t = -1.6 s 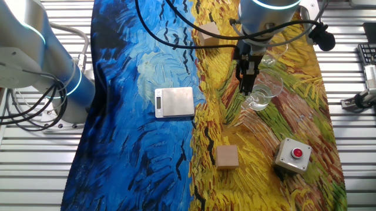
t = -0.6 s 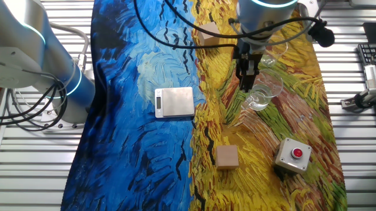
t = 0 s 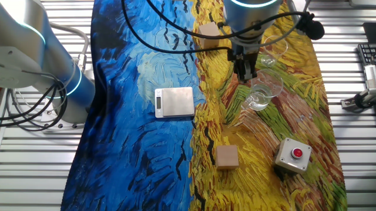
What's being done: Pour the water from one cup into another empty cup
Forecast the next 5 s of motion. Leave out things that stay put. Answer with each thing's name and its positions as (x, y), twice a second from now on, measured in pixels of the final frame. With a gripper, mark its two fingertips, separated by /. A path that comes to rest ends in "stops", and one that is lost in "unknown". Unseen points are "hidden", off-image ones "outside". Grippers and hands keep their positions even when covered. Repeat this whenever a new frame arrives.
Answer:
gripper: (239, 70)/(242, 82) (240, 76)/(240, 76) (242, 80)/(242, 80) (247, 87)/(247, 87) (250, 92)/(250, 92) (253, 95)/(253, 95) (254, 98)/(254, 98) stops

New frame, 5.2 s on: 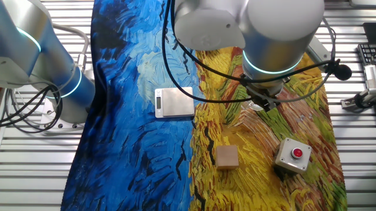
gripper: (255, 99)/(255, 99) (255, 100)/(255, 100) (255, 100)/(255, 100) (252, 96)/(259, 104) (251, 97)/(259, 107) (250, 96)/(259, 106) (250, 95)/(259, 105) (250, 95)/(258, 105) (250, 95)/(258, 104) stops

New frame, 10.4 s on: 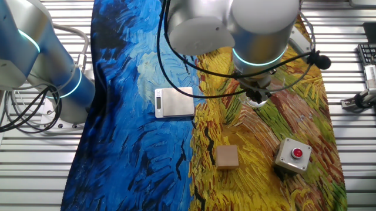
clear cup with handle: (261, 87) (260, 82) (257, 77) (255, 73) (254, 69) (254, 65) (257, 63) (260, 61) stops
gripper: (248, 93)/(251, 96) (246, 87)/(249, 91) (243, 83)/(246, 86) (241, 78)/(244, 82) (241, 74)/(244, 77) (240, 70)/(243, 74) (245, 67)/(248, 71) (248, 65)/(251, 69) (251, 63)/(254, 66) stops

